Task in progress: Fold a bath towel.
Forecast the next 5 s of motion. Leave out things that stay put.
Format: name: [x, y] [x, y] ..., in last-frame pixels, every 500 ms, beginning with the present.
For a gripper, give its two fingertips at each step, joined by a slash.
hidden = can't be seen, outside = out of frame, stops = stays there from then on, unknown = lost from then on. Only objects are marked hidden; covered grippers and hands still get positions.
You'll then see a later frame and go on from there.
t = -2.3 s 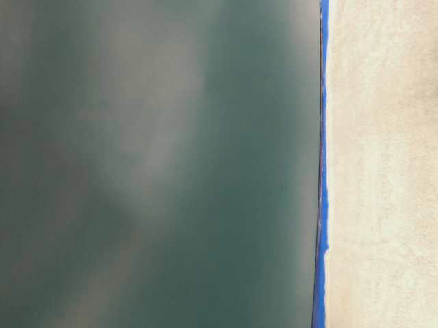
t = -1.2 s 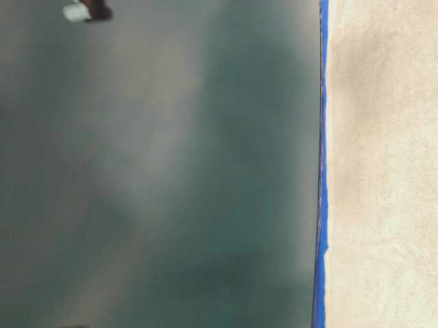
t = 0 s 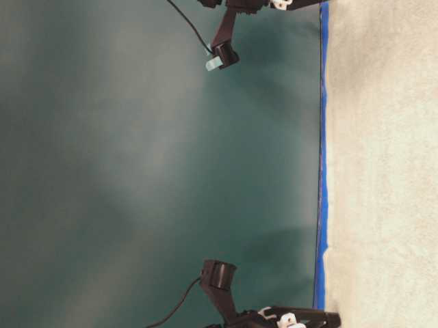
pale green bath towel: [383, 164] [374, 164] [364, 164] [387, 164] [409, 160] [427, 149] [431, 147] stops
left gripper: [339, 321]/[335, 316] [309, 322]/[305, 318] [278, 323]/[275, 320] outside outside outside outside outside outside outside outside
right gripper: [333, 0]/[328, 0] [307, 2]/[304, 1] [281, 3]/[279, 1] outside outside outside outside outside outside outside outside

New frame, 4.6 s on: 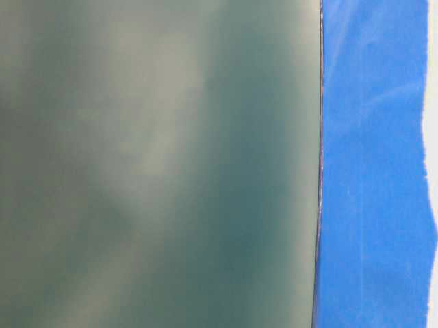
pale green bath towel: [432, 147] [432, 147] [432, 150] [366, 164] [307, 169] [261, 175] [232, 175] [253, 162] [335, 155] [375, 146] [380, 139]
right gripper: outside outside outside outside outside outside [136, 27]/[133, 24] outside outside [274, 102]/[272, 98] [278, 78]/[275, 73]

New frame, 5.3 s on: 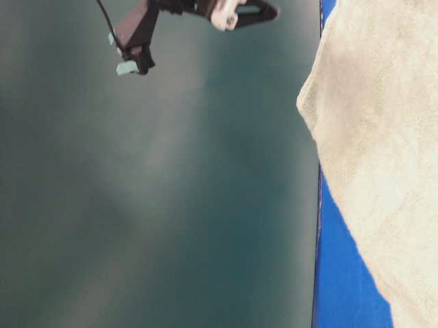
pale green bath towel: [385, 141] [385, 140] [385, 140] [384, 137] [377, 134] [384, 163] [391, 181] stops
right gripper: [279, 14]/[276, 11] [308, 10]/[305, 7] [337, 6]/[334, 3] [337, 2]/[333, 1] [319, 26]/[315, 23] [377, 96]/[371, 91] [395, 121]/[390, 116] [360, 106]/[355, 101] [330, 88]/[326, 84] [321, 60]/[317, 56] [312, 32]/[309, 29]

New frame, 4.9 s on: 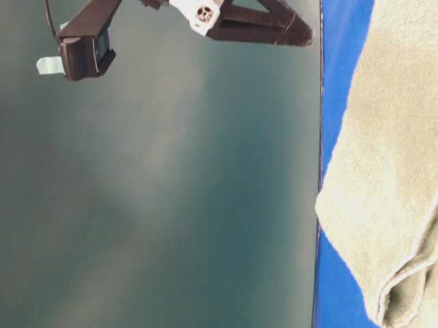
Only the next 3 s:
pale green bath towel: [389, 181] [389, 181] [389, 181] [381, 176] [380, 172] stops
left gripper: outside outside outside [335, 118]/[316, 107] [346, 107]/[327, 97] [312, 102]/[277, 76] [159, 202]/[132, 177]
right gripper: [313, 38]/[310, 35] [307, 12]/[304, 9] outside outside outside outside outside

